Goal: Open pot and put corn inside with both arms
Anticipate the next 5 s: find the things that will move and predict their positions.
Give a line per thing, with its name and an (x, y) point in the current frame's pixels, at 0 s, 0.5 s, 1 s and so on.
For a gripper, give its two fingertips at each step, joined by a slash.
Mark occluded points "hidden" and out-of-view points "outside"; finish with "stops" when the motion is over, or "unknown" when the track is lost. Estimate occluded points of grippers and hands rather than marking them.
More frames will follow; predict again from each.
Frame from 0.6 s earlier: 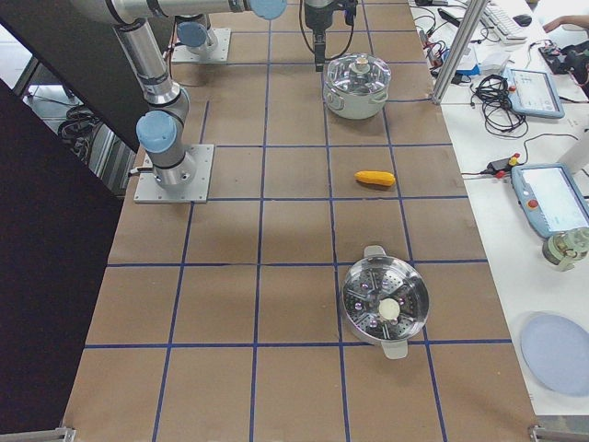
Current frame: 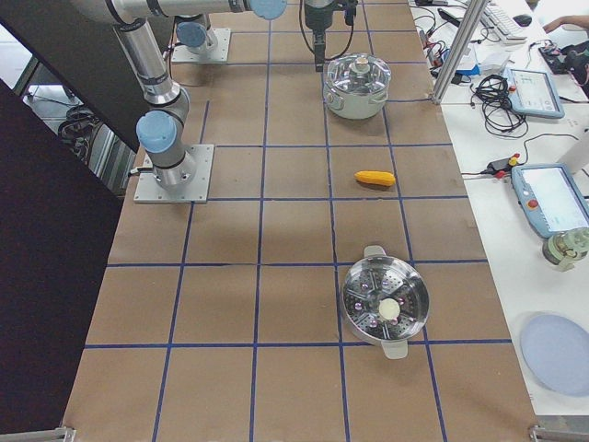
glass pot lid: (358, 72) (358, 72) (358, 72) (358, 72) (358, 72) (358, 70) (360, 61) (362, 53) (359, 28) (356, 21) (350, 37)
yellow corn cob: (375, 178) (375, 178) (375, 178) (375, 178) (375, 178) (375, 178) (375, 178) (375, 178) (375, 178) (377, 155) (382, 102)
left gripper: (319, 72)/(319, 65) (319, 72)/(319, 65) (319, 72)/(319, 65) (320, 73)/(320, 67) (320, 75)/(320, 69) (327, 89)/(327, 82) (352, 135)/(351, 126) (376, 180)/(374, 170) (378, 183)/(377, 175) (380, 159)/(379, 152) (384, 107)/(383, 99)
right gripper: (350, 25)/(349, 19) (356, 29)/(355, 24) (363, 34)/(362, 28) (364, 45)/(363, 39) (365, 58)/(363, 51) (365, 64)/(364, 57) (365, 56)/(364, 50) (365, 48)/(364, 43) (363, 22)/(362, 18) (358, 14)/(357, 10) (351, 31)/(350, 27)

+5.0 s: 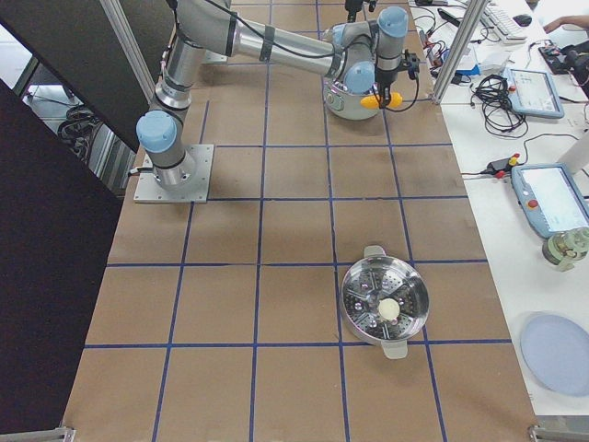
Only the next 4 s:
yellow corn cob: (382, 100) (373, 96) (364, 92) (356, 88) stops
left gripper: (384, 105)/(383, 98) (375, 100)/(374, 94) (367, 96)/(366, 90) (358, 91)/(357, 85) (345, 85)/(344, 79) (331, 79)/(331, 73) (323, 75)/(323, 69) stops

